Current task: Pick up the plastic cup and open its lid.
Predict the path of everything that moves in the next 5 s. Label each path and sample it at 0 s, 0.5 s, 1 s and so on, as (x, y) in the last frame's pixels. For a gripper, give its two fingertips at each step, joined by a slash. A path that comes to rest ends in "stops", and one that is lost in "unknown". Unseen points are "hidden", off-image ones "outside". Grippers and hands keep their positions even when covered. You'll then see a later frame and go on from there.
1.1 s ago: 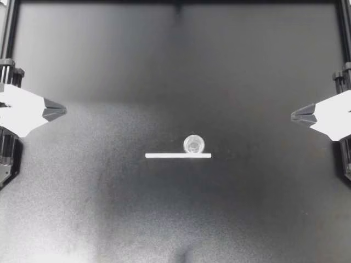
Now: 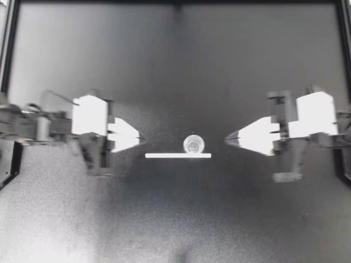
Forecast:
clear plastic cup with lid: (194, 145) (194, 145) (194, 145) (193, 145) (192, 147) (190, 147) (186, 140) (180, 128) (179, 118) stops
robot's left gripper: (139, 141)/(139, 141) (158, 132)/(158, 160) (174, 137)/(174, 163) (184, 136)/(183, 162) (186, 136)/(185, 162) (189, 140)/(188, 159) (185, 139)/(184, 155) (172, 119)/(171, 136) (174, 117)/(172, 133) (175, 119)/(174, 135) (176, 123)/(175, 138)
robot's right gripper: (230, 140)/(230, 140) (205, 140)/(205, 140) (201, 144)/(201, 144) (202, 143)/(202, 143) (205, 145)/(205, 145) (200, 146)/(200, 146) (202, 136)/(202, 136) (226, 129)/(226, 125) (208, 137)/(209, 113) (194, 128)/(195, 104) (208, 112)/(215, 85)

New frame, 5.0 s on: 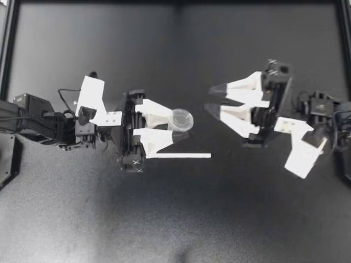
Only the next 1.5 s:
clear plastic cup with lid: (180, 120) (177, 133) (164, 132) (163, 131)
robot's left gripper: (176, 123)/(175, 138) (172, 131)/(171, 148) (160, 130)/(158, 147) (158, 129)/(157, 147)
robot's right gripper: (208, 112)/(215, 85) (215, 122)/(220, 91) (216, 129)/(219, 99) (216, 130)/(218, 100)

